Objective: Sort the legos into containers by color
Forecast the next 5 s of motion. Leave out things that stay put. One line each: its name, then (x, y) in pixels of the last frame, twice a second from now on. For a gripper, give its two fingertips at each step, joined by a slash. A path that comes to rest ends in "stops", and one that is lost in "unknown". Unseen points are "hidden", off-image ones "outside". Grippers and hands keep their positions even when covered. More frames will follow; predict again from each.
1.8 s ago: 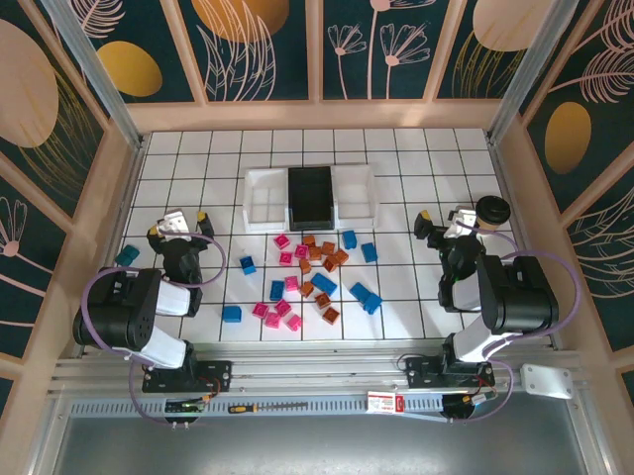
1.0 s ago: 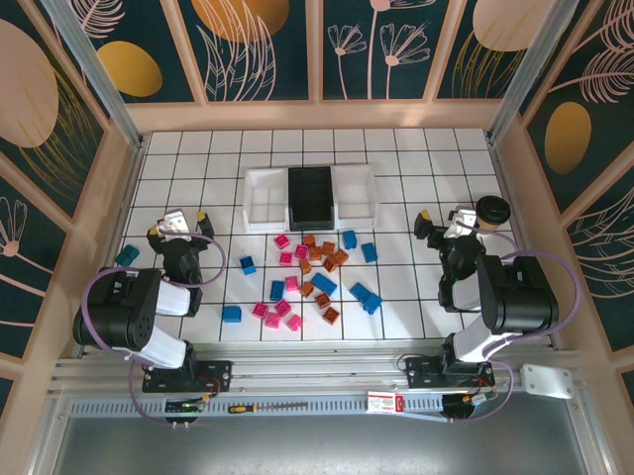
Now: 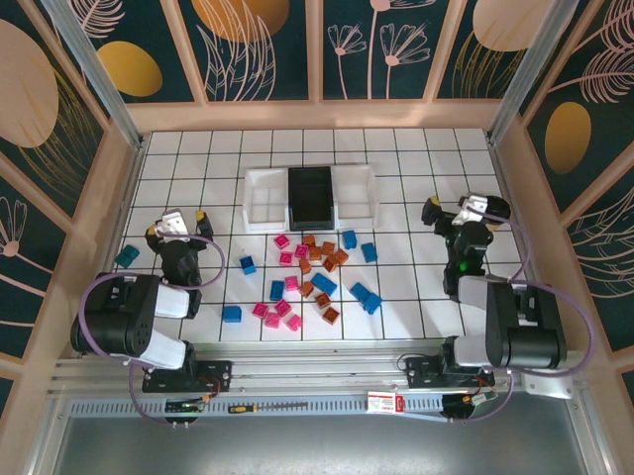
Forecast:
blue lego brick: (369, 252) (369, 252) (369, 252) (369, 252) hidden hidden hidden hidden (350, 198) stops
robot's left gripper: (159, 223)/(195, 213) (133, 214)/(155, 185) (156, 215)/(172, 188) (199, 209)/(219, 191) (215, 219)/(239, 203) (217, 221)/(242, 206) (219, 224)/(244, 209) (215, 225)/(241, 210) (219, 236)/(244, 222) (235, 258)/(257, 251) (248, 263)/(258, 260)
robot's right gripper: (436, 198)/(470, 206) (435, 180)/(464, 198) (408, 195)/(433, 209) (380, 212)/(403, 217) (362, 240)/(383, 241) (365, 249)/(378, 248) (364, 249)/(372, 248) (358, 183)/(366, 183) (346, 174)/(366, 174) (355, 196)/(375, 197) (365, 209)/(385, 211)

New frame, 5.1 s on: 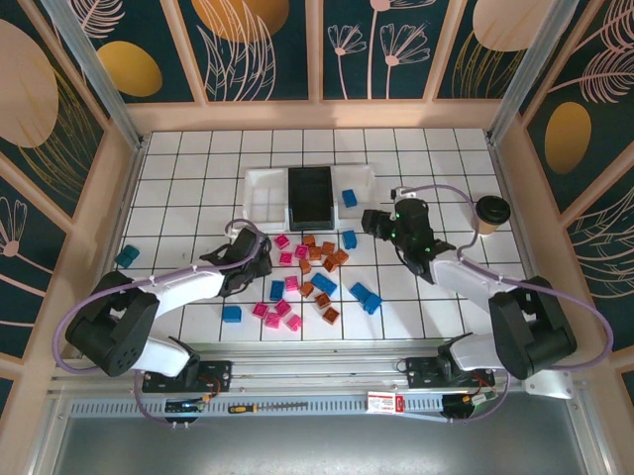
robot's left gripper: (253, 262)/(263, 260) (323, 183)/(332, 181) (345, 175)/(356, 174) (329, 171)/(358, 169) (272, 226)/(303, 223) (251, 240)/(284, 235) (251, 241)/(284, 236) (252, 242)/(284, 236) (252, 242)/(284, 237) (248, 244)/(280, 237) (235, 253)/(268, 242)
robot's right gripper: (368, 213)/(389, 215) (382, 240)/(403, 244) (384, 242)/(404, 247) (379, 243)/(399, 247) (336, 277)/(355, 272) (321, 318)/(338, 304) (321, 319)/(339, 304) (326, 332)/(344, 318) (334, 326)/(341, 321) (324, 226)/(334, 223) (306, 192)/(318, 190)

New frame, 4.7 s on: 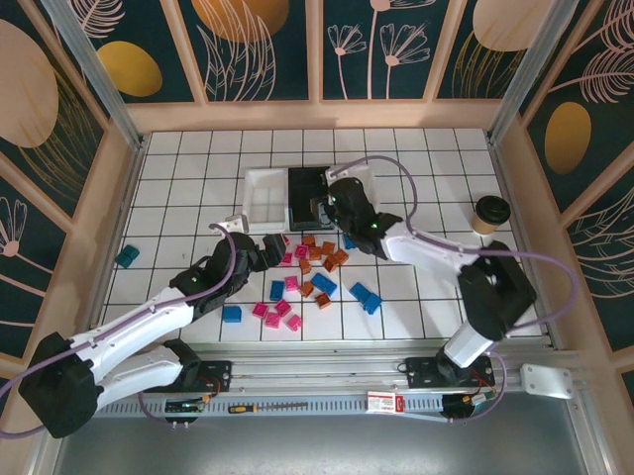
blue lego brick: (232, 314) (232, 314) (232, 314) (232, 314) hidden hidden hidden hidden (348, 212) stops
robot's left gripper: (244, 247)/(277, 239) (231, 259)/(264, 247) (224, 285)/(253, 272) (216, 318)/(241, 304) (219, 318)/(232, 312) (257, 260)/(270, 255) (312, 180)/(325, 177) (348, 174)/(362, 173) (337, 171)/(369, 168) (284, 227)/(315, 223) (248, 243)/(280, 237)
robot's right gripper: (318, 201)/(327, 199) (298, 189)/(318, 186) (310, 209)/(330, 206) (321, 221)/(341, 219) (325, 224)/(346, 222) (343, 230)/(364, 230) (363, 237)/(385, 239) (370, 245)/(392, 248) (363, 255)/(385, 256) (328, 284)/(346, 278) (317, 306)/(336, 298)

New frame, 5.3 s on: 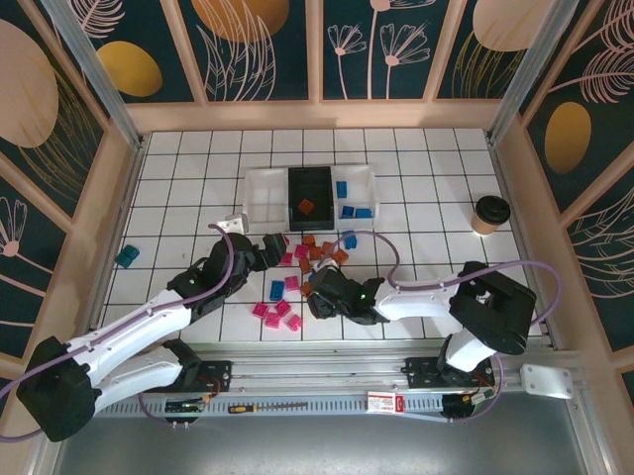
robot's left gripper: (245, 244)/(278, 237) (245, 246)/(277, 239) (246, 247)/(278, 240) (241, 247)/(273, 239) (234, 251)/(266, 243) (247, 263)/(275, 259) (260, 282)/(283, 283) (263, 287)/(280, 288) (268, 281)/(277, 282) (317, 202)/(327, 203) (345, 182)/(354, 182)
robot's right gripper: (315, 301)/(331, 294) (317, 305)/(326, 300) (314, 282)/(324, 277) (314, 200)/(324, 198) (303, 183)/(318, 182) (307, 195)/(326, 192) (328, 229)/(347, 227) (331, 225)/(350, 222) (338, 225)/(358, 223) (361, 240)/(380, 241) (369, 248)/(388, 250)

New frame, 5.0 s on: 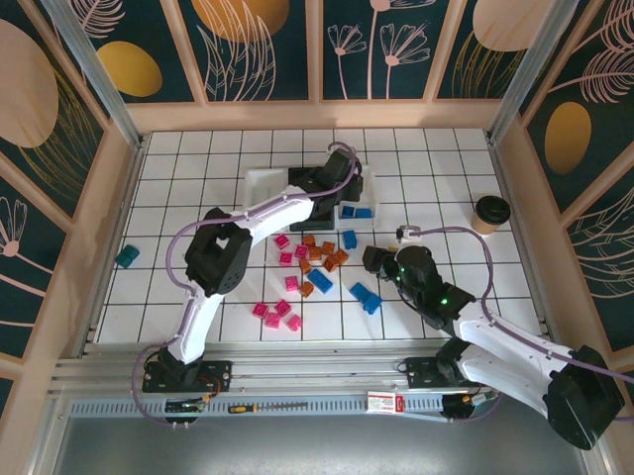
blue lego brick: (360, 292) (360, 292) (360, 292) hidden hidden hidden hidden (351, 201) hidden (357, 204) (357, 204)
robot's left gripper: (345, 182)/(354, 183) (339, 173)/(367, 173) (282, 228)/(314, 227) (244, 256)/(277, 251) (243, 262)/(276, 256) (243, 261)/(275, 255) (240, 264)/(272, 256) (240, 267)/(272, 259) (241, 274)/(270, 269) (241, 304)/(266, 300) (244, 305)/(260, 302)
robot's right gripper: (369, 248)/(388, 250) (369, 249)/(388, 251) (363, 266)/(383, 267) (352, 293)/(373, 291) (349, 289)/(368, 284) (350, 282)/(359, 279) (349, 191)/(359, 191) (339, 178)/(359, 179) (325, 202)/(345, 200) (340, 220)/(360, 219) (343, 219)/(363, 219)

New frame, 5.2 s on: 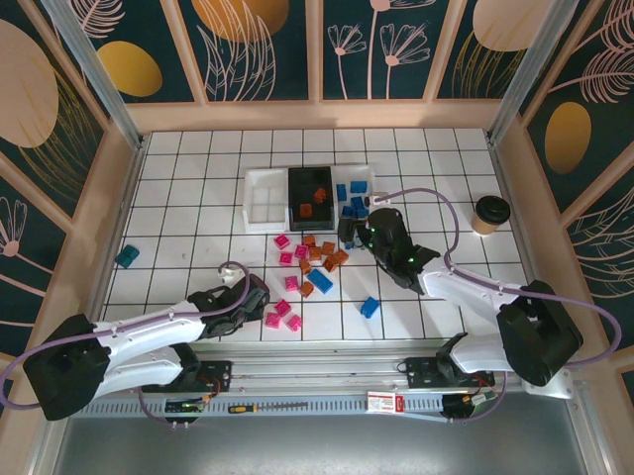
robot's left gripper: (246, 304)/(256, 303) (253, 292)/(263, 290) (249, 200)/(258, 197) (255, 192)/(274, 187) (252, 217)/(279, 212) (252, 293)/(272, 291) (257, 313)/(277, 315) (267, 317)/(282, 319) (269, 283)/(279, 283) (260, 195)/(269, 193) (257, 191)/(281, 186)
robot's right gripper: (344, 220)/(365, 220) (349, 221)/(370, 221) (355, 227)/(375, 227) (361, 234)/(381, 235) (364, 238)/(384, 240) (363, 240)/(384, 242) (364, 242)/(384, 244) (367, 242)/(388, 244) stops

